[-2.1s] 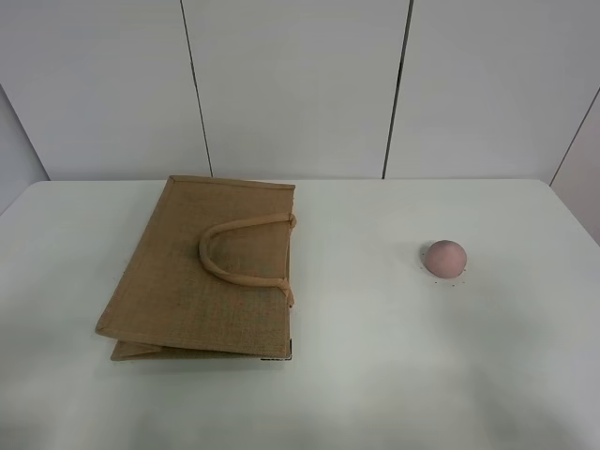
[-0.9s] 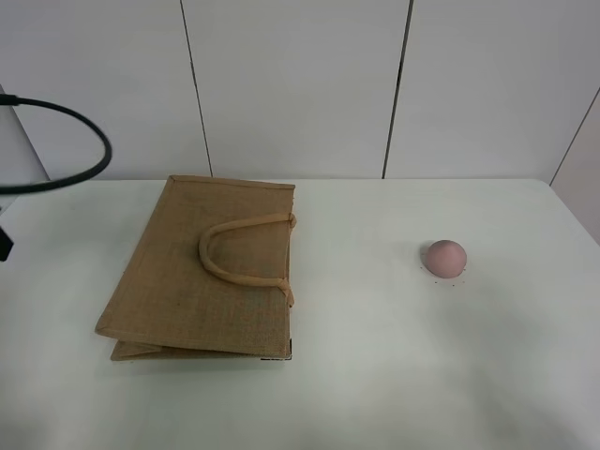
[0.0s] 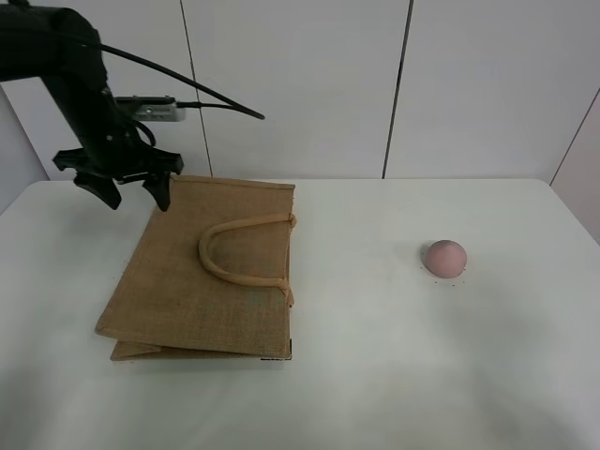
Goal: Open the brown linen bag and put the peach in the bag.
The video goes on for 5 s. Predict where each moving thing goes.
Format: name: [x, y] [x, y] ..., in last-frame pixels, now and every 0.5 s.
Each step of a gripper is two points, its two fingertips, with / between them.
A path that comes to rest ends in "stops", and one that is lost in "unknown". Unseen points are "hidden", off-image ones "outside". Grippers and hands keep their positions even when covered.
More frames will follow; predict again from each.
brown linen bag: [210, 270] [210, 270] [210, 271] [210, 273] [211, 273] [210, 268] [211, 260] [212, 252] [213, 244] stops
left gripper: [115, 208]/[164, 210] [177, 233]/[223, 237] [188, 251]/[231, 255] [194, 261]/[225, 265] [198, 256]/[214, 259] [196, 204]/[206, 206] [188, 140]/[199, 142] [179, 110]/[190, 112] [169, 80]/[181, 82] [163, 63]/[175, 66] [163, 63]/[175, 66]
right gripper: outside outside outside outside outside outside outside outside outside [487, 221]/[558, 213] [430, 241]/[486, 231]

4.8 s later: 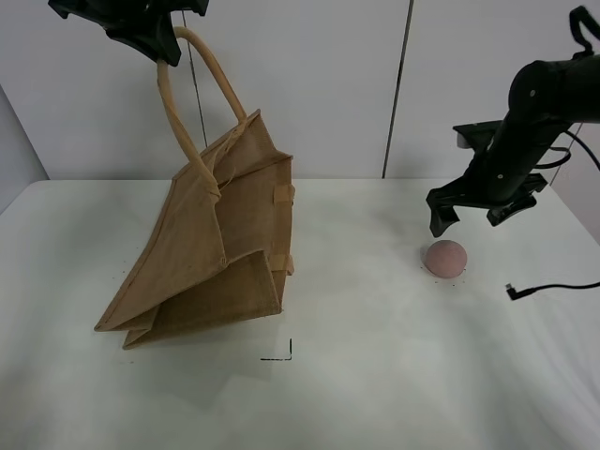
brown linen bag: [214, 240] [214, 240] [214, 240] [214, 240] [214, 240] [216, 241] [216, 235] [221, 236] [221, 236] [225, 240] [227, 239]
pink peach: [445, 259] [445, 259] [444, 257] [444, 252] [449, 157] [362, 136] [295, 169] [254, 195] [249, 202] [237, 233] [232, 245]
left gripper: [163, 63]/[175, 66] [163, 63]/[175, 66] [163, 63]/[175, 66] [163, 63]/[175, 66] [163, 63]/[175, 66] [167, 64]/[179, 67] [158, 48]/[172, 51] stops
right gripper: [436, 236]/[493, 225] [421, 248]/[475, 240] [426, 247]/[458, 248] [432, 242]/[443, 252] [439, 147]/[448, 161] [353, 125]/[361, 140] [285, 157]/[293, 171] [245, 183]/[253, 196] [239, 191]/[248, 203] [223, 191]/[266, 196] [273, 185]/[328, 174]

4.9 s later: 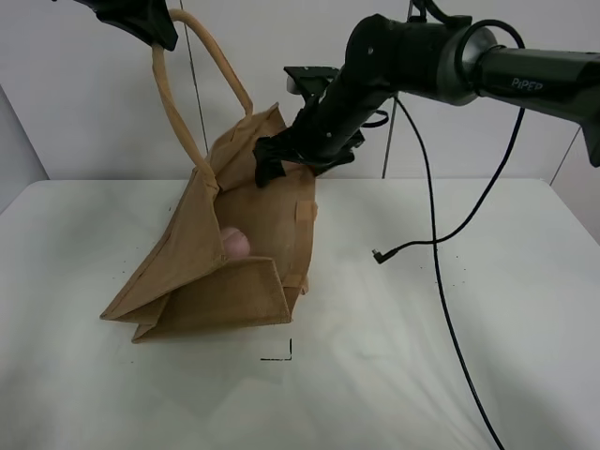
brown linen bag: [227, 239] [228, 238] [228, 238] [228, 238] [228, 238] [228, 238] [230, 242] [234, 252] [235, 266] stops
left gripper: [159, 48]/[172, 51] [159, 48]/[172, 51] [159, 48]/[172, 51] [159, 48]/[172, 51] [159, 48]/[172, 51] [159, 48]/[172, 51] [164, 60]/[177, 63] [181, 114]/[193, 117] [206, 200]/[227, 202] [188, 219]/[221, 223] [135, 210]/[171, 214]
right gripper: [260, 186]/[314, 174] [344, 185]/[399, 174] [418, 180]/[474, 174] [443, 186]/[502, 182] [477, 178]/[548, 175] [544, 293]/[592, 293] outside outside outside outside outside

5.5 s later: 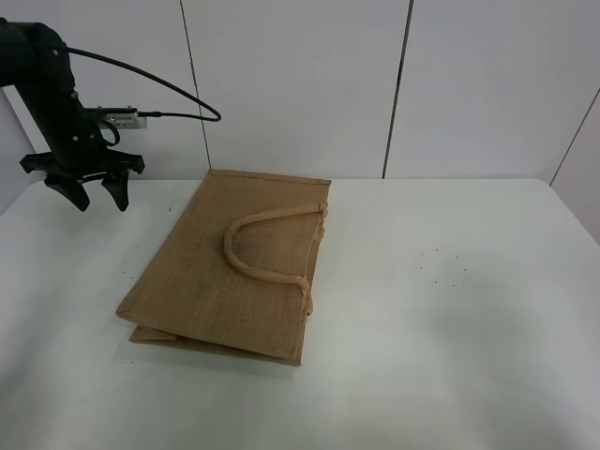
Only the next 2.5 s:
left gripper: [83, 210]/[123, 210] [15, 217]/[50, 217] outside outside outside outside

